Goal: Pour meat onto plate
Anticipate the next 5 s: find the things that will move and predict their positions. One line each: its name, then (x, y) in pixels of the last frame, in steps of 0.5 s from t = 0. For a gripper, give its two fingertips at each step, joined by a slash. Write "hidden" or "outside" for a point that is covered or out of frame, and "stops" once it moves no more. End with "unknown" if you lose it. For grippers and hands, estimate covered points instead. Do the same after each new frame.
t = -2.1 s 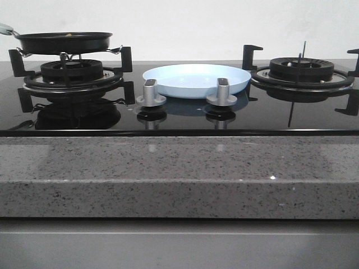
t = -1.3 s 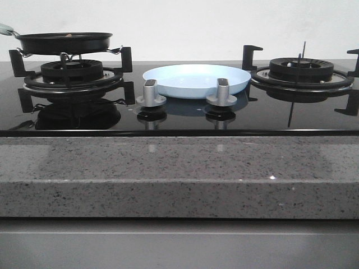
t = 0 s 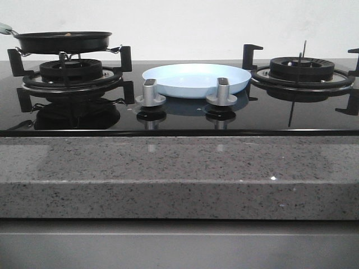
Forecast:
light blue plate: (197, 80) (197, 80) (197, 80) (197, 80) (197, 80) (197, 80) (197, 80) (197, 80) (196, 78) (194, 60) (184, 43)
robot's right gripper: outside outside outside outside outside (239, 43)/(257, 47) (232, 67)/(248, 69) (237, 67)/(246, 69) (240, 66)/(241, 67) (239, 33)/(240, 33) (239, 29)/(240, 29)

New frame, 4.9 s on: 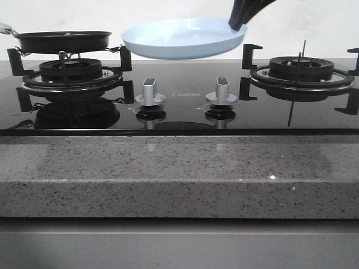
light blue plate: (184, 39) (186, 60) (186, 66) stops
black frying pan: (63, 43) (63, 43) (63, 43) (63, 43) (63, 43) (63, 43) (63, 43) (63, 43) (64, 41) (67, 23) (83, 3)
robot's right gripper: (237, 21)/(238, 22) (247, 48)/(248, 49) (242, 45)/(244, 46) stops

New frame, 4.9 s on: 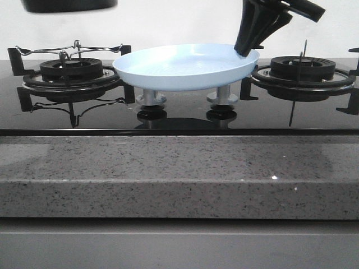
black frying pan: (70, 2) (116, 4) (151, 9) (158, 10) (160, 6) (162, 3) hidden hidden hidden (73, 28) (69, 39)
brown meat pieces: hidden hidden (161, 9) (164, 21) (171, 44) (178, 69) stops

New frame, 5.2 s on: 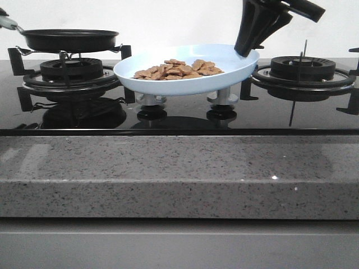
robot's left gripper: outside outside/(10, 16) (7, 42)/(14, 23) (12, 29)/(12, 29) (7, 8)/(7, 7) outside outside outside outside stops
robot's right gripper: (243, 46)/(244, 46) (243, 46)/(244, 46) (243, 47)/(244, 48) (243, 47)/(244, 48) (243, 47)/(244, 48) (243, 47)/(244, 48) (243, 47)/(244, 48) (243, 47)/(244, 48) (243, 47)/(244, 48) (241, 43)/(242, 43) (240, 28)/(241, 28)

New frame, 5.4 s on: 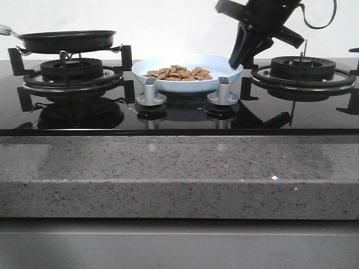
light blue plate: (187, 73) (186, 82) stops
brown meat pieces: (178, 74) (181, 82) stops
robot's right gripper: (235, 60)/(236, 60) (231, 53)/(240, 57) (239, 22)/(239, 22) outside outside outside outside stops

